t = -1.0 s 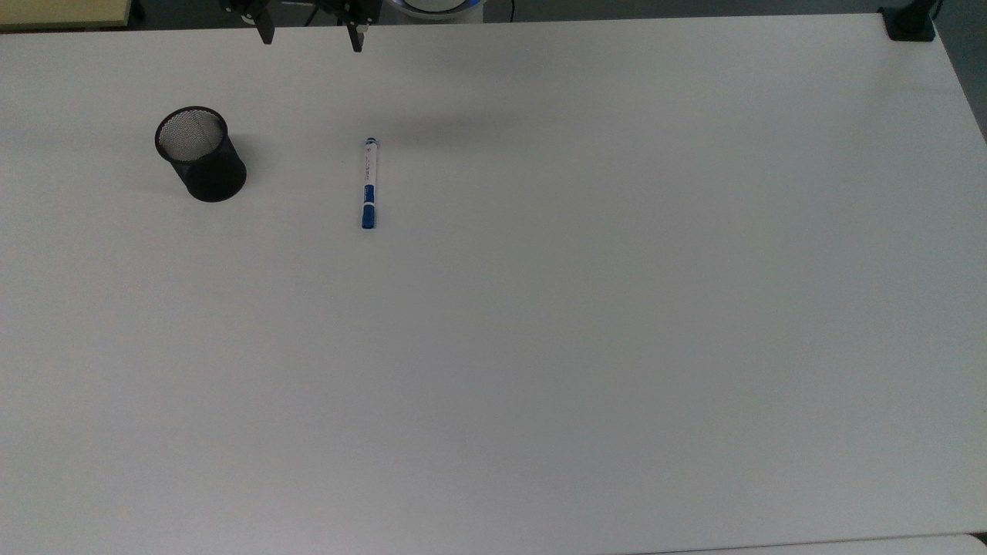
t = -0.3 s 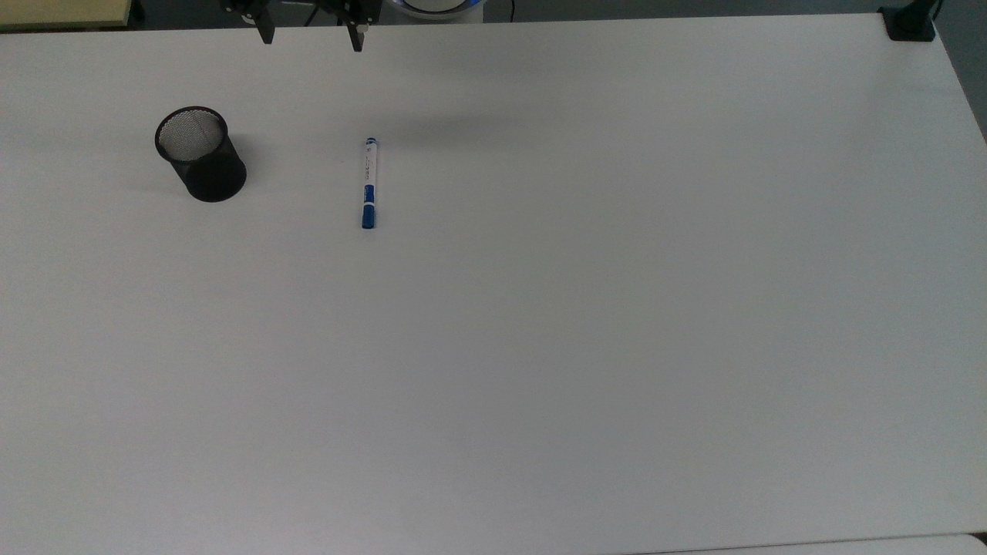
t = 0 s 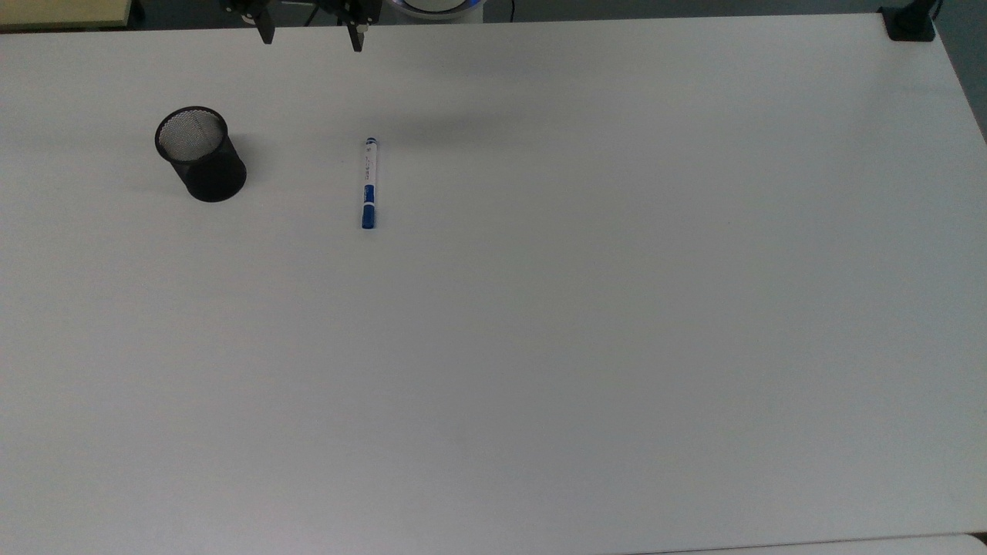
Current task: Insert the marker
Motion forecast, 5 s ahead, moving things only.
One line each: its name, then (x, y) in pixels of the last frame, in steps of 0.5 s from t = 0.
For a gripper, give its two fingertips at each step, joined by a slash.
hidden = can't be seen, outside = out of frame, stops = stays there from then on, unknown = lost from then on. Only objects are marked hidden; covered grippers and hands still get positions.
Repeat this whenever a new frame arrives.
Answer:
blue and white marker: (370, 183) (370, 183) (370, 183) (370, 183) (370, 183) (370, 183) (372, 183) (376, 184) (370, 185) (340, 171) (273, 139)
gripper: (273, 39)/(354, 45) (273, 42)/(354, 48) (255, 97)/(332, 107) (286, 145)/(354, 152) (328, 180)/(385, 183) (352, 205)/(397, 208) (360, 209)/(389, 211) (367, 212)/(379, 213) (366, 214)/(377, 215) (331, 203)/(343, 205) (256, 155)/(269, 158)

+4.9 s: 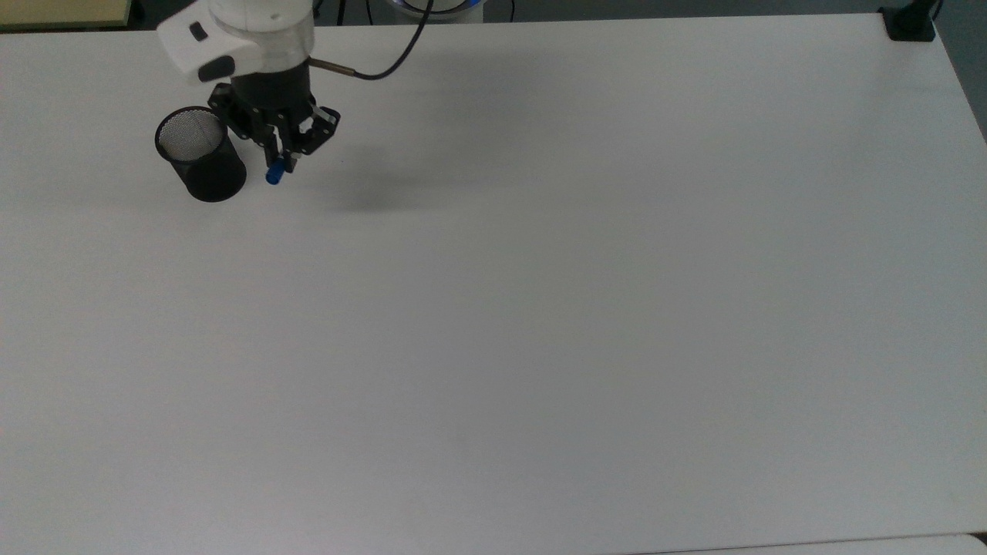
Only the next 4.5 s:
blue and white marker: (295, 140) (224, 137) (178, 135) (170, 142) (171, 144) (185, 146) (198, 149) stops
gripper: (275, 165)/(289, 168) (200, 159)/(214, 164) (153, 154)/(166, 159) (140, 166)/(152, 171) (143, 163)/(155, 168) (149, 162)/(162, 167) (125, 141)/(184, 164) (148, 116)/(219, 141) (253, 87)/(330, 105) (308, 49)/(389, 60)

